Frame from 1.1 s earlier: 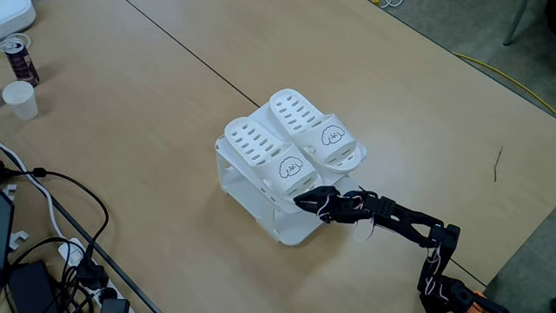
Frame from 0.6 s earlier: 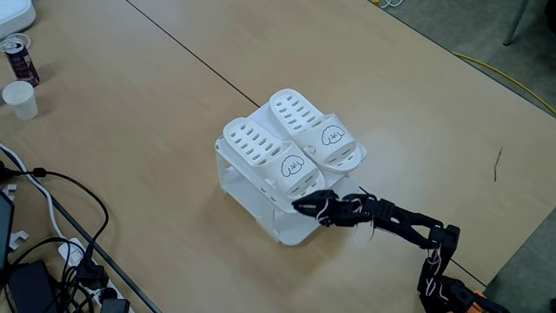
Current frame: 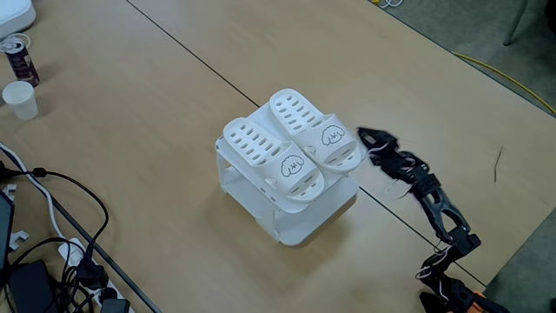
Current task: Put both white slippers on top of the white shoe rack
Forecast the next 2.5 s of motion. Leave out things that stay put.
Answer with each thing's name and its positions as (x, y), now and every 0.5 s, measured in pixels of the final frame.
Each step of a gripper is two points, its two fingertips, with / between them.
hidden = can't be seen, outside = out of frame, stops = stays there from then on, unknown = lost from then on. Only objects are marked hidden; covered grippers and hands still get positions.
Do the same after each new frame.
gripper: (359, 129)/(359, 130) (368, 155)/(368, 156) (390, 175)/(390, 176) (461, 205)/(461, 205) (495, 242)/(494, 242) (495, 242)/(494, 242)

